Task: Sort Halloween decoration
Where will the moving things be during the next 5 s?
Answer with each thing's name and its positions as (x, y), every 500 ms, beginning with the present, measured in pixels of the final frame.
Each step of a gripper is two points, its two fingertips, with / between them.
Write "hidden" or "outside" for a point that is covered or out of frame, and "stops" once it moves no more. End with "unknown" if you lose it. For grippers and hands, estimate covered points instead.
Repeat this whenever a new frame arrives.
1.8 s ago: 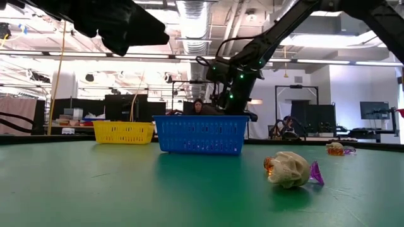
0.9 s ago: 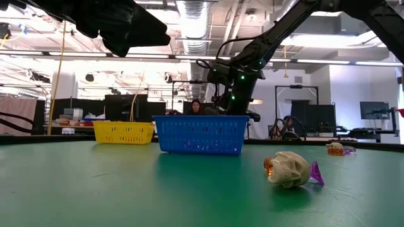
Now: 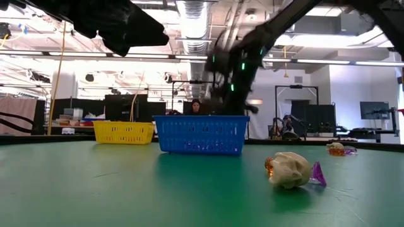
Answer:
orange translucent pumpkin: hidden (194, 79) (143, 99) (131, 132) (130, 139) stops
robot's left gripper: (169, 35)/(164, 27) (127, 38)/(127, 33) (121, 35)/(123, 32) (118, 41)/(120, 39) (113, 50)/(113, 46) outside outside outside outside outside outside
robot's right gripper: (221, 135)/(227, 134) (188, 78)/(193, 82) (131, 91)/(137, 96) (129, 97)/(139, 105) (191, 30)/(195, 41) outside outside outside outside outside outside

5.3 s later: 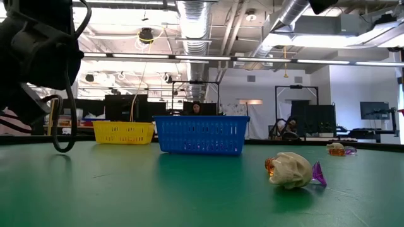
robot's left gripper: outside outside outside outside (242, 3)/outside outside outside outside outside outside outside
robot's right gripper: outside outside outside outside outside/(347, 3) outside outside outside/(319, 4) outside/(312, 10) outside/(314, 16) outside/(309, 0)

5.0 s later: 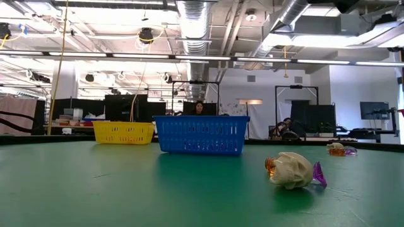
purple gem: hidden hidden hidden hidden hidden hidden (22, 124) (145, 99) hidden hidden hidden
robot's left gripper: outside (32, 27)/(17, 9) outside outside outside outside outside (167, 88)/(167, 88) (203, 101)/(205, 99) (179, 60)/(184, 57) (152, 51)/(151, 47)
robot's right gripper: outside/(309, 0) outside outside/(314, 2) outside/(317, 5) outside/(319, 8) outside/(318, 8) outside/(318, 8) outside/(305, 16) (312, 1)/(302, 20) (306, 34)/(300, 47) (244, 100)/(247, 104)

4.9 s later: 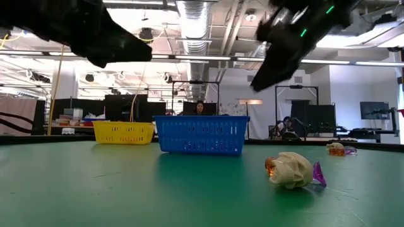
beige toy skull: (335, 148) (335, 148) (335, 148) (335, 148) (335, 148) (335, 148) (335, 148) (335, 148) (336, 148) (325, 139) (308, 91)
robot's left gripper: (153, 53)/(153, 48) (150, 63)/(148, 59) (158, 61)/(155, 57) (157, 65)/(153, 61) (145, 60)/(140, 55) (140, 61)/(136, 56) stops
robot's right gripper: (252, 86)/(255, 91) (227, 131)/(232, 131) (223, 141)/(230, 140) (227, 143)/(229, 142) (214, 107)/(214, 107) (210, 90)/(211, 91) (275, 88)/(277, 92) (325, 132)/(335, 131) (329, 152)/(341, 150) (327, 150)/(332, 150) (288, 100)/(290, 102)

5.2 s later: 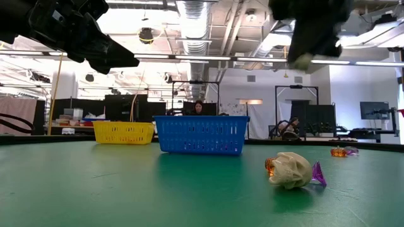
robot's left gripper: (139, 61)/(134, 56) (138, 61)/(133, 55) (140, 56)/(135, 49) (140, 56)/(135, 50) (140, 56)/(135, 50) (137, 63)/(132, 58) (137, 64)/(132, 58) (136, 67)/(130, 62) (135, 70)/(129, 65) (129, 74)/(123, 68) outside
robot's right gripper: (292, 66)/(293, 70) outside outside outside (352, 138)/(360, 135) (346, 155)/(353, 152) (344, 150)/(344, 150) (281, 103)/(281, 103) (219, 98)/(221, 99) (223, 79)/(228, 84) (233, 54)/(235, 59)

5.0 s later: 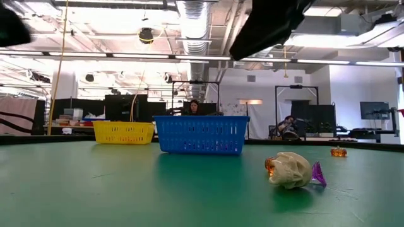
robot's left gripper: outside outside outside outside outside outside outside (17, 74)/outside (259, 32)/(260, 18) (177, 87)/(179, 87) (133, 112)/(138, 112)
robot's right gripper: (233, 54)/(235, 59) (229, 43)/(231, 50) (228, 46)/(231, 53) (228, 46)/(231, 53) (228, 46)/(231, 53) (228, 46)/(231, 53) (229, 47)/(231, 53) (253, 57)/(255, 62) (291, 30)/(294, 34) (291, 43)/(294, 45) (285, 47)/(289, 48)

